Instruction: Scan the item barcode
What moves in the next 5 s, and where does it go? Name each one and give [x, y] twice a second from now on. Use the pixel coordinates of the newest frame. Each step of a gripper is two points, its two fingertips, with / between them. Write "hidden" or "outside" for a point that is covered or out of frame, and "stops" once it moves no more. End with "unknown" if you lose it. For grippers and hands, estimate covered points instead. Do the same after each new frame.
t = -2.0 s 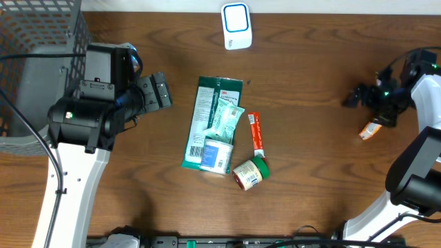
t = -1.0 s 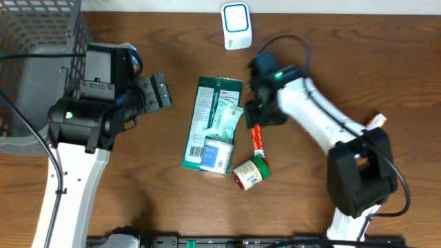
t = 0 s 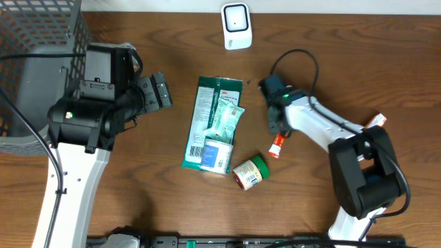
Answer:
red stick sachet: [282, 136] [282, 135] [280, 134] [278, 133] [275, 124] [272, 114] [270, 104] [258, 88] [246, 73] [242, 68] [242, 65]
robot's left gripper: [128, 96]/[165, 87] [128, 96]/[165, 87] [128, 96]/[165, 87] [128, 96]/[165, 87] [128, 96]/[165, 87] [128, 96]/[165, 87] [128, 96]/[165, 87] [145, 88]/[181, 80] [216, 75]/[246, 77] [233, 70]/[255, 74] [236, 70]/[252, 72]
robot's right gripper: [281, 125]/[297, 123] [276, 123]/[294, 125] [265, 110]/[282, 110] [269, 116]/[293, 115] [266, 148]/[283, 148] [276, 146]/[276, 146] [271, 121]/[271, 121] [257, 107]/[257, 107] [244, 94]/[244, 94] [240, 88]/[240, 88] [240, 87]/[240, 87]

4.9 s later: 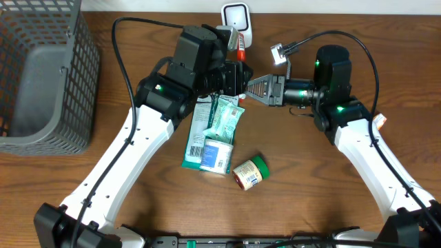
red stick sachet: [241, 66] [243, 62] [239, 63] [238, 61] [238, 66] [239, 76] hidden hidden [221, 22] [219, 28] [218, 30]
robot's left gripper: [236, 70]/[252, 72] [238, 68]/[252, 70] [239, 67]/[250, 69] [238, 64]/[249, 66] [243, 64]/[244, 64] [230, 94]/[231, 95] [219, 73]/[220, 74] [210, 45]/[211, 46] [231, 23]/[232, 24] [219, 19]/[219, 20] [217, 29]/[217, 30]
robot's right gripper: [240, 87]/[240, 87] [241, 82]/[241, 82] [236, 83]/[236, 83] [235, 80]/[235, 80] [235, 79]/[236, 79] [262, 67]/[264, 67] [299, 76]/[303, 81] [338, 58]/[360, 65] [352, 54]/[390, 65] stops

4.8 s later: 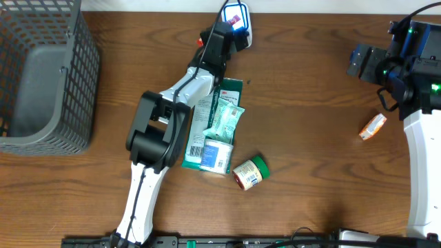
red stick sachet: [218, 31] [217, 29] [217, 27] [224, 25] hidden [308, 108] [312, 123] [314, 133] [314, 133] [318, 128] [332, 127]
robot's left gripper: [216, 30]/[216, 31] [218, 25]/[218, 26] [215, 25]/[215, 26] [220, 22]/[220, 23] [282, 53]/[283, 54] [300, 103]/[301, 103] [306, 117]/[322, 125] [290, 94]/[314, 105] [206, 63]/[208, 64] [181, 75]/[184, 75] [181, 75]/[184, 75]
robot's right gripper: [352, 55]/[390, 65] [352, 56]/[390, 66] [352, 56]/[390, 67] [352, 56]/[390, 67] [352, 56]/[390, 67] [353, 52]/[391, 62] [349, 78]/[384, 91] [349, 98]/[365, 105] [313, 132]/[313, 132] [301, 148]/[301, 148] [325, 139]/[325, 139]

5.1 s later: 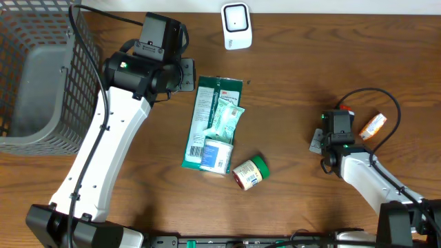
red stick sachet: [335, 127] hidden [342, 129] [347, 128] stops
small jar with green lid: [251, 173] [251, 173] [251, 173] [251, 173] [251, 173] [251, 173] [251, 173] [251, 173] [251, 173] [249, 173] [259, 161]
robot's left gripper: [181, 75]/[184, 75] [180, 75]/[185, 75] [179, 75]/[187, 75] [179, 75]/[187, 75] [166, 75]/[191, 76] [162, 85]/[187, 86] stops
robot's right gripper: [329, 139]/[329, 139] [328, 128]/[328, 128] [325, 133]/[325, 133] [342, 133]/[342, 133] [294, 116]/[318, 119] [259, 149]/[280, 165] [257, 154]/[279, 177] [250, 155]/[271, 179] [247, 158]/[264, 177] [249, 158]/[262, 172] [254, 152]/[269, 161]

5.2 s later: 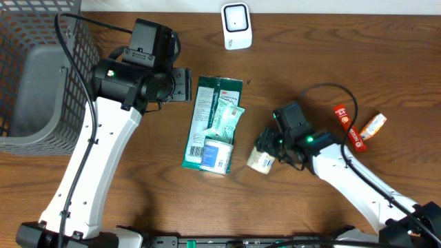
small jar with green lid: [263, 156] [282, 136] hidden hidden hidden hidden [292, 120] stops
robot's left gripper: [162, 86]/[188, 86] [162, 84]/[188, 84] [163, 83]/[188, 83] [163, 82]/[188, 83] [163, 81]/[189, 81] [160, 80]/[186, 80] [115, 79]/[141, 71] [103, 81]/[129, 71] [98, 83]/[133, 69] stops
robot's right gripper: [259, 141]/[276, 148] [279, 119]/[299, 121] [286, 103]/[306, 106] [277, 108]/[306, 109] [279, 96]/[316, 94] [303, 102]/[339, 108] [285, 115]/[315, 119] [282, 110]/[311, 111] [280, 116]/[307, 117] [280, 119]/[303, 118] [281, 118]/[299, 117]

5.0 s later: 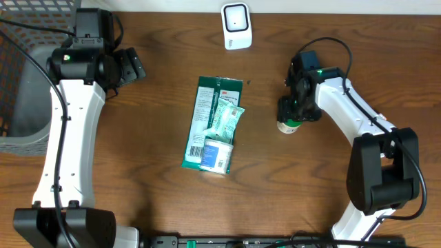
small jar with green lid: [291, 120] [275, 125] [275, 125] [275, 115] [273, 65] [273, 12] hidden hidden [239, 7] [237, 9] [236, 5]
robot's right gripper: [281, 118]/[299, 117] [259, 126]/[288, 117] [263, 125]/[285, 118] [265, 118]/[283, 112] [259, 56]/[283, 49] outside outside outside outside [227, 4]/[244, 1] outside

